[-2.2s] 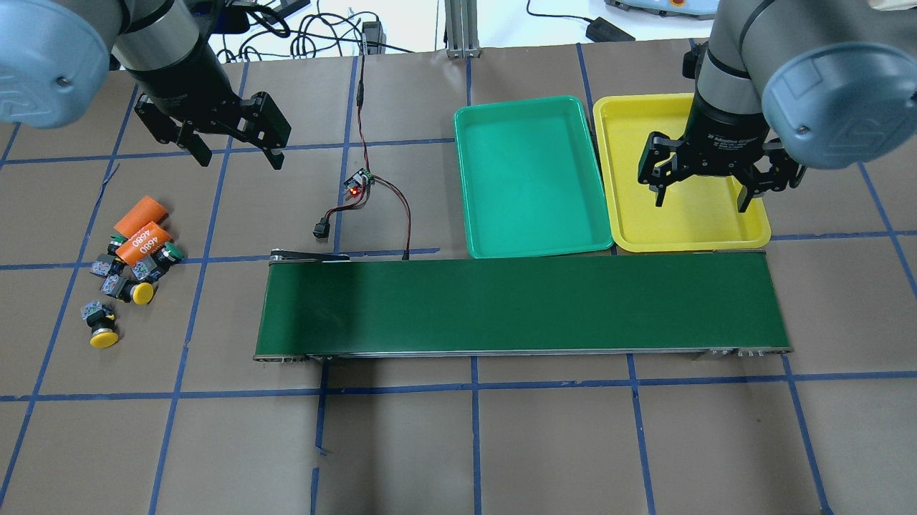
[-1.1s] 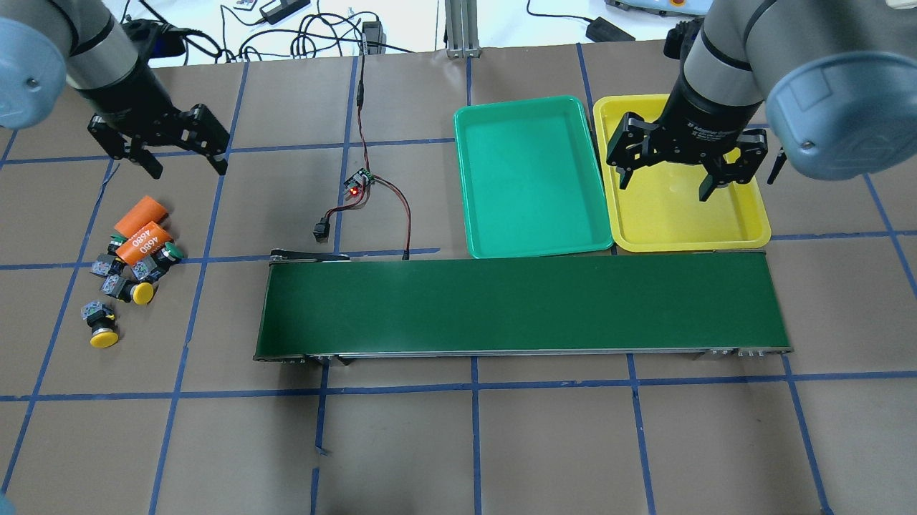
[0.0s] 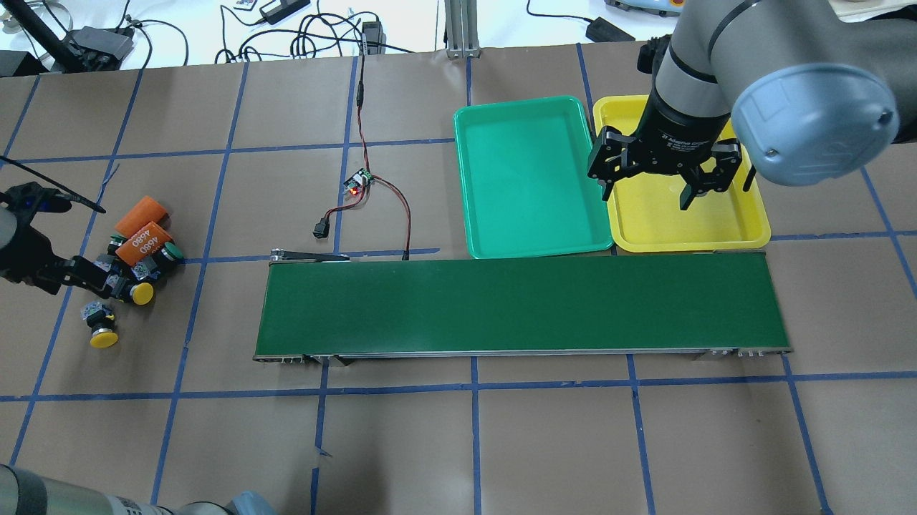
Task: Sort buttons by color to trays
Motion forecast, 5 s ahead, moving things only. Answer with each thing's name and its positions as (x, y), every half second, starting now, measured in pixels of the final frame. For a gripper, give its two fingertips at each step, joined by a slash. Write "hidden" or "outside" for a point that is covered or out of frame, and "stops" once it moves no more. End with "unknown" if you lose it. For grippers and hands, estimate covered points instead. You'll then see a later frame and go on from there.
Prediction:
yellow push button: (100, 325) (100, 325) (103, 325) (109, 314) (169, 271) (249, 257) (287, 275) (302, 286) (311, 287) (323, 286) (335, 286)
robot's left gripper: (60, 286)/(108, 290) (81, 311)/(128, 312) (89, 316)/(126, 316) (97, 309)/(119, 309) (154, 256)/(177, 258) (244, 240)/(266, 243) (282, 263)/(304, 266) (285, 276)/(315, 280) (217, 243)/(267, 245) (136, 252)/(176, 259) (97, 265)/(133, 280)
robot's right gripper: (608, 195)/(678, 204) (608, 196)/(678, 204) (608, 198)/(679, 206) (609, 210)/(679, 219) (608, 212)/(678, 220) (609, 215)/(679, 223) (612, 219)/(683, 227) (617, 223)/(688, 230) stops

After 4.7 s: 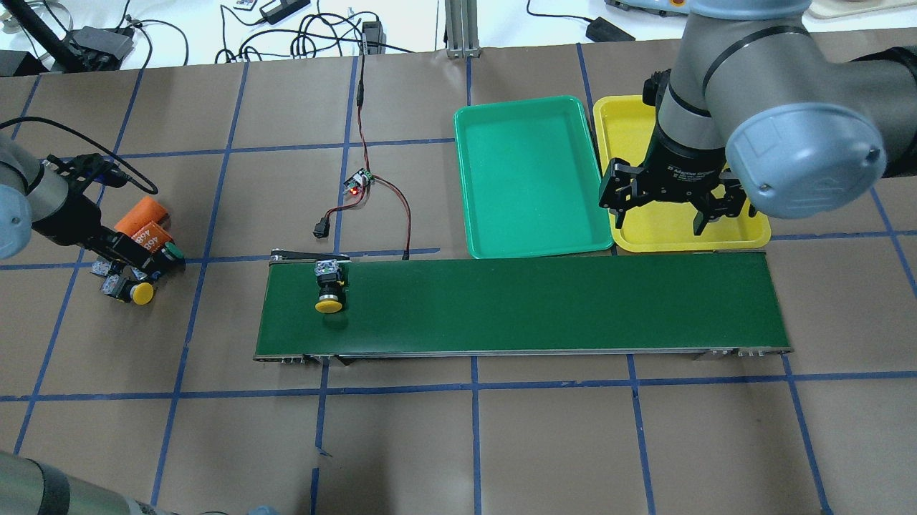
yellow push button: (328, 286) (340, 286) (351, 286) (362, 286) (374, 286) (383, 286) (395, 286) (405, 286) (416, 285) (428, 285) (438, 285)
yellow push button: (128, 290) (128, 290) (128, 290) (128, 290) (128, 290) (129, 289) (139, 279) (191, 272) (265, 277) (314, 283) (319, 280)
robot's left gripper: (117, 257)/(154, 270) (92, 274)/(129, 288) (101, 282)/(137, 293) (102, 281)/(137, 292) (108, 285)/(143, 294) (113, 286)/(146, 294) (121, 282)/(155, 285) (194, 269)/(238, 266) (274, 283)/(320, 277) (296, 292)/(339, 285) (288, 273)/(339, 266)
robot's right gripper: (621, 223)/(692, 229) (621, 224)/(693, 230) (620, 225)/(691, 231) (617, 228)/(686, 234) (617, 231)/(687, 237) (617, 233)/(686, 239) (615, 237)/(683, 243) (614, 240)/(683, 247) (613, 247)/(681, 254) (613, 248)/(681, 254) (606, 252)/(674, 257)

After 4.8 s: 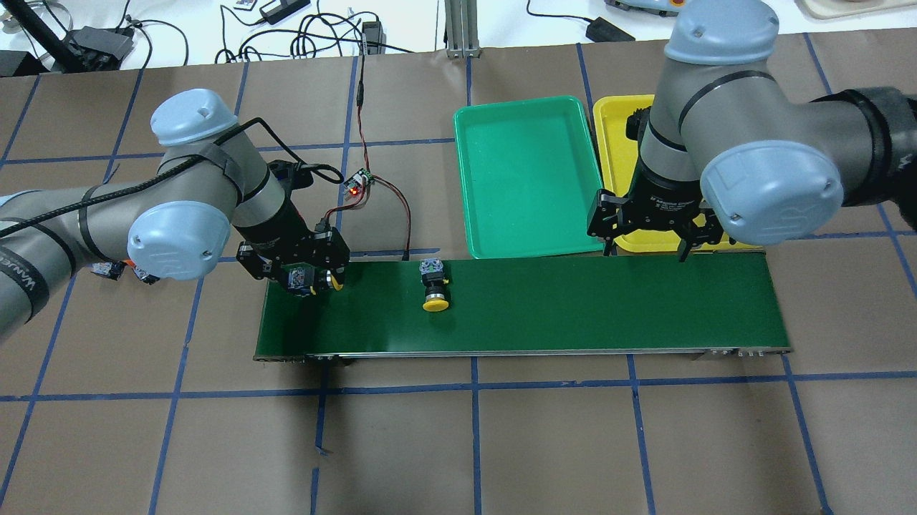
yellow push button: (434, 285) (446, 285) (458, 285) (470, 285) (482, 285) (492, 285) (503, 284) (517, 283) (530, 283) (539, 283) (552, 283)
yellow push button: (315, 280) (327, 279) (338, 279) (350, 279) (362, 279) (371, 279) (382, 279) (395, 279) (408, 279) (418, 278) (430, 278)
plain orange cylinder: hidden hidden hidden hidden (140, 217) (140, 217) (137, 214) (133, 204) (192, 194) (257, 239) (298, 276)
robot's left gripper: (294, 285)/(340, 278) (271, 256)/(324, 248) (166, 201)/(216, 201) (89, 166)/(134, 175) (98, 194)/(136, 203) (110, 206)/(144, 216) (123, 218)/(147, 226) (125, 208)/(142, 216) (182, 189)/(197, 204) (263, 251)/(273, 271) (302, 278)/(310, 302)
robot's right gripper: (608, 250)/(676, 256) (606, 252)/(674, 257) (606, 251)/(674, 255) (607, 252)/(674, 256) (607, 250)/(674, 255) (606, 247)/(674, 252) (608, 233)/(675, 238) (611, 217)/(679, 223) (600, 217)/(664, 223) (567, 226)/(630, 226) (538, 253)/(597, 250)

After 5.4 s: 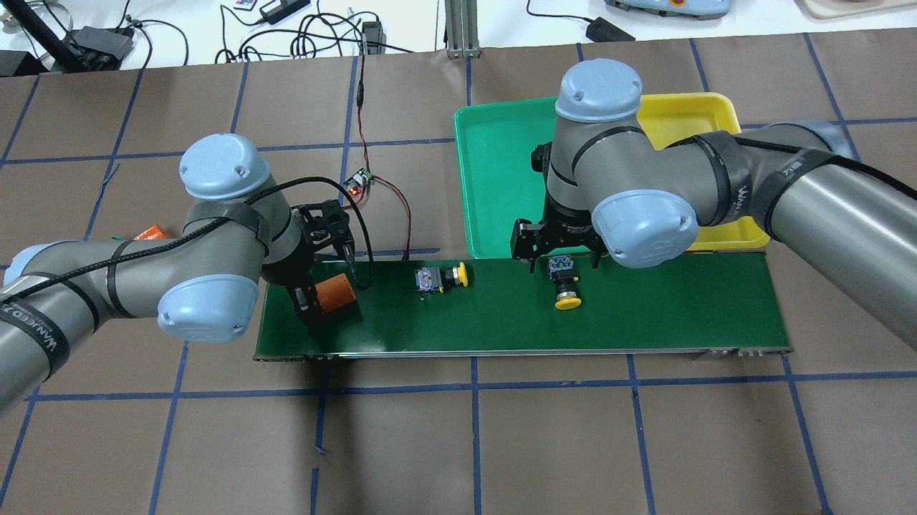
yellow push button: (565, 283) (574, 282) (585, 258) (600, 226) (623, 178) (639, 145) hidden hidden hidden hidden hidden
yellow push button: (441, 278) (450, 278) (463, 278) (476, 278) (489, 278) (502, 277) (514, 277) (527, 276) (539, 276) (550, 276) (562, 276)
plain orange cylinder: (325, 296) (333, 297) (347, 299) (361, 301) (375, 301) (388, 302) (400, 302) (413, 302) (426, 302) (437, 302) (449, 300)
orange cylinder marked 4680: (143, 248) hidden hidden (143, 248) (143, 248) (156, 251) (197, 265) (238, 278) (277, 294) (304, 315) (314, 313)
robot's left gripper: (308, 283)/(319, 313) (259, 251)/(279, 294) (141, 230)/(170, 257) (109, 210)/(139, 230) (131, 225)/(157, 242) (142, 232)/(158, 244) (144, 228)/(157, 238) (207, 228)/(218, 242) (285, 280)/(296, 300) (309, 297)/(321, 318) (296, 273)/(321, 309)
robot's right gripper: (533, 267)/(591, 263) (542, 268)/(596, 266) (571, 268)/(596, 268) (586, 179)/(610, 180) (631, 111)/(653, 112) (631, 110)/(683, 112) (625, 145)/(689, 166) (565, 199)/(612, 234) (548, 214)/(587, 256) (548, 231)/(584, 272) (548, 242)/(583, 282)

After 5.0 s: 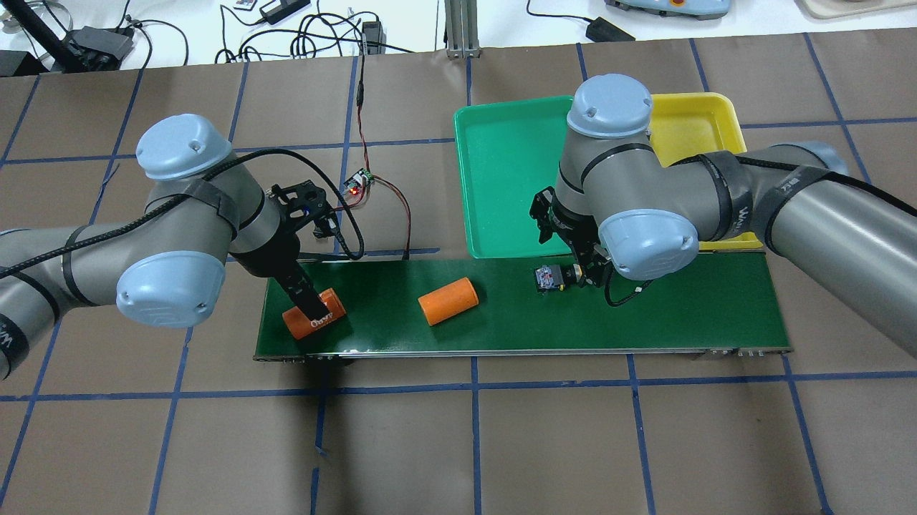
yellow push button: (562, 276) (571, 275) (577, 262) (601, 229) (658, 179) (663, 171) stops
plain orange cylinder: (449, 300) (460, 300) (471, 300) (481, 300) (494, 300) (506, 299) (518, 299) (529, 299) (542, 299) (556, 299) (568, 298)
orange cylinder marked 4680: (314, 313) (326, 313) (336, 313) (347, 312) (359, 311) (368, 304) (377, 301) (389, 302) (402, 302) (415, 302) (428, 302)
green push button: hidden (160, 266) (160, 266) (160, 266) (160, 266) (160, 266) (160, 266) (160, 266) (160, 266) (160, 266) (188, 260)
robot's left gripper: (298, 275)/(322, 311) (210, 211)/(243, 240) (151, 209)/(195, 220) (129, 224)/(178, 223) (122, 234)/(171, 228) (103, 204)/(154, 196) (112, 230)/(162, 212) (127, 257)/(176, 238) (132, 273)/(179, 253) (138, 274)/(180, 256) (159, 259)/(202, 244)
robot's right gripper: (548, 242)/(583, 282) (550, 256)/(581, 290) (556, 260)/(577, 280) (590, 207)/(614, 224) (658, 149)/(685, 161) (656, 127)/(710, 147) (604, 121)/(674, 139) (573, 146)/(647, 155) (580, 157)/(654, 160) (587, 162)/(661, 160) (596, 161)/(669, 157)

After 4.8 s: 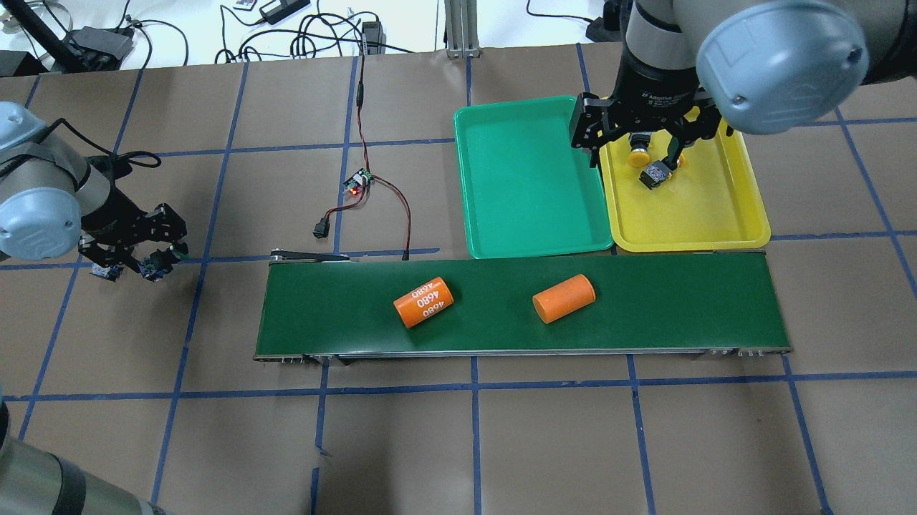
plain orange cylinder: (565, 298) (576, 298) (590, 298) (601, 298) (614, 297) (627, 296) (639, 296) (652, 296) (664, 295) (676, 294) (688, 293)
orange cylinder marked 4680: (424, 302) (436, 302) (448, 300) (459, 300) (472, 300) (484, 299) (496, 299) (509, 299) (520, 298) (533, 298) (545, 298)
green push button: (163, 262) (242, 255) (301, 282) (330, 285) (342, 284) (355, 284) (366, 283) (378, 283) (390, 282) (402, 282) (414, 282)
green push button: (110, 257) (110, 257) hidden hidden hidden hidden (110, 257) (112, 256) (116, 253) (146, 258) (211, 272)
robot's left gripper: (145, 267)/(187, 250) (218, 252)/(264, 245) (280, 280)/(328, 277) (290, 274)/(345, 272) (201, 240)/(259, 229) (112, 220)/(164, 213) (84, 226)/(128, 227) (86, 259)/(123, 263) (96, 269)/(114, 271) (151, 269)/(171, 271) (244, 284)/(267, 284)
robot's right gripper: (594, 162)/(668, 158) (597, 162)/(670, 157) (606, 164)/(680, 160) (606, 172)/(679, 169) (612, 173)/(685, 171) (612, 177)/(685, 176) (612, 185)/(685, 184) (611, 187)/(683, 185) (610, 194)/(682, 193) stops

